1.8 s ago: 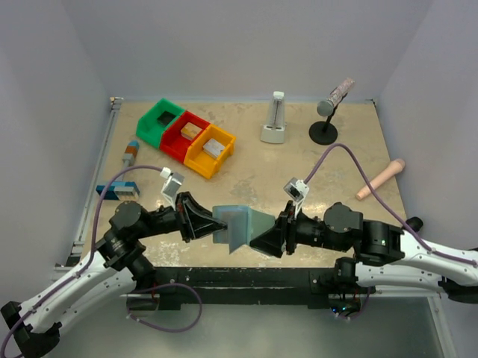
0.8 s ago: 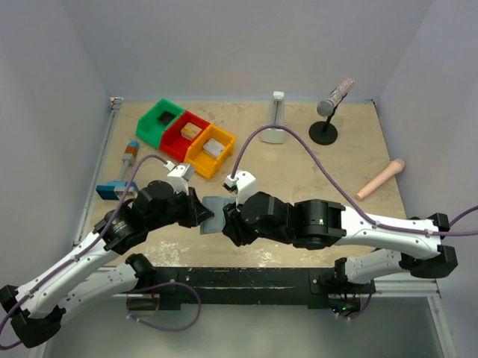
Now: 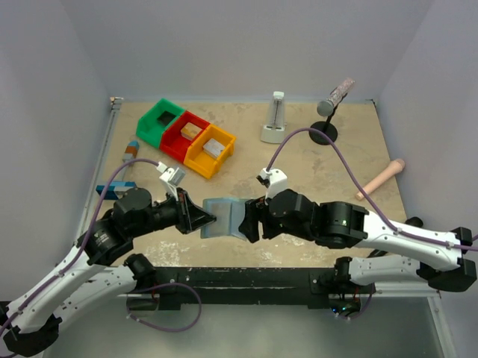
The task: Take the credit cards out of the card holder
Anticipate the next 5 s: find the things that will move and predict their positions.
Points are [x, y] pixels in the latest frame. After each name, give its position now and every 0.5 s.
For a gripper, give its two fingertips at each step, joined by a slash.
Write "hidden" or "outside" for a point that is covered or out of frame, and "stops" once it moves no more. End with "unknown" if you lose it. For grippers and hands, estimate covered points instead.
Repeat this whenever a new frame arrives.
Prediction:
teal card holder: [231, 219] [233, 220] [235, 222] [237, 222] [239, 223] [242, 228] [237, 237] [237, 237] [237, 237] [235, 237] [234, 234]
robot's left gripper: [215, 217]/[216, 217] [217, 220]/[218, 220] [218, 219]/[218, 220] [213, 217]/[215, 222] [216, 218]/[218, 222] [201, 214]/[207, 230] [207, 217]/[208, 237] [210, 230]/[209, 238] [210, 232]/[209, 238] [211, 234]/[211, 236] [212, 228]/[213, 230]
robot's right gripper: [240, 227]/[259, 219] [241, 226]/[261, 218] [243, 225]/[243, 225] [245, 227]/[246, 227] [245, 229]/[245, 229] [249, 235]/[249, 235] [245, 244]/[245, 243] [246, 243]/[246, 243] [245, 243]/[245, 242] [244, 242]/[244, 241] [243, 242]/[246, 231]

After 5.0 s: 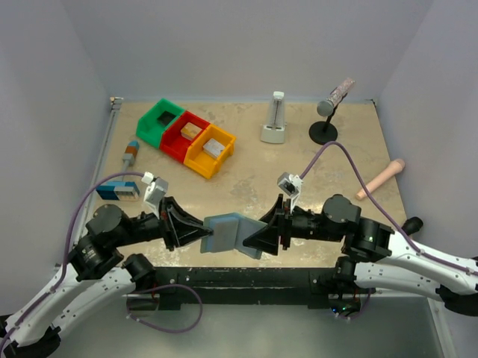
robot's left gripper: [212, 228]/[213, 230] [214, 218]/[215, 219] [212, 218]/[212, 219] [208, 218]/[210, 219] [199, 214]/[203, 216] [193, 215]/[199, 216] [185, 211]/[193, 212] [210, 224]/[218, 225] [225, 225]/[231, 226] [228, 228]/[233, 228] [227, 230]/[230, 230]
robot's right gripper: [243, 242]/[246, 231] [233, 240]/[241, 230] [236, 235]/[238, 232] [248, 231]/[248, 231] [250, 232]/[250, 232] [245, 236]/[245, 236] [245, 228]/[245, 228] [246, 229]/[246, 229] [247, 229]/[247, 229] [248, 230]/[249, 230] [253, 229]/[261, 227]

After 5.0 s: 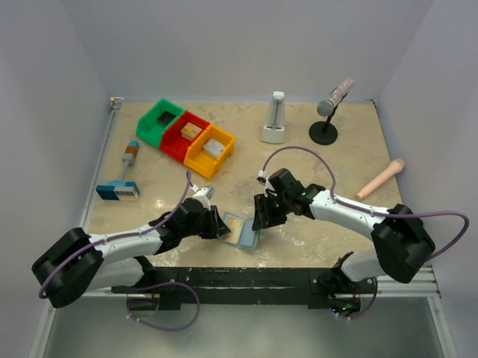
robot's right gripper: [254, 228]/[262, 227] [256, 214]/[260, 213] [242, 236]/[243, 235] [253, 233]/[254, 233] [258, 227]/[259, 227] [244, 238]/[247, 236] [240, 250]/[244, 248] [246, 256]/[250, 254] [249, 245]/[255, 243] [239, 231]/[249, 228] [235, 226]/[243, 225]

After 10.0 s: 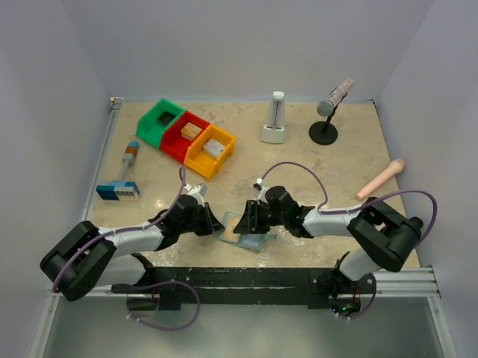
gold credit card: [233, 228] [233, 227] [234, 227] [235, 226] [236, 226] [237, 226] [238, 227] [241, 226] [243, 226] [244, 227] [249, 227]
robot's right gripper: [234, 232]/[240, 232] [234, 229]/[240, 230] [234, 226]/[240, 228] [232, 227]/[238, 229] [230, 226]/[236, 228] [233, 229]/[239, 230] [235, 229]/[240, 230] [237, 229]/[241, 230] [240, 229]/[243, 229] [244, 231]/[244, 231] [249, 231]/[249, 231]

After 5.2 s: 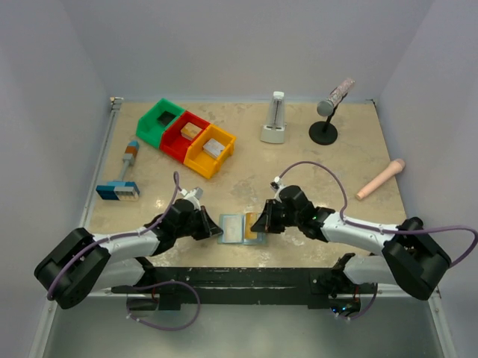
gold credit card: [252, 226] [259, 224] [249, 228] [238, 229] [235, 229] [235, 240] [232, 250] [232, 252] [235, 246] [244, 232] [255, 206]
robot's left gripper: [222, 231]/[222, 231] [225, 215]/[228, 214] [230, 222]/[236, 224] [233, 226]/[235, 229] [234, 231]/[234, 231] [233, 243]/[233, 243] [229, 255]/[229, 255] [229, 255]/[229, 255] [230, 253]/[230, 253] [220, 227]/[223, 233] [202, 218]/[208, 222]
robot's right gripper: [252, 230]/[252, 230] [261, 225]/[261, 225] [249, 238]/[249, 238] [240, 234]/[240, 234] [237, 234]/[239, 233] [256, 235]/[264, 224] [250, 239]/[258, 230] [241, 240]/[245, 234] [238, 241]/[239, 240] [249, 226]/[249, 226] [270, 192]/[270, 192]

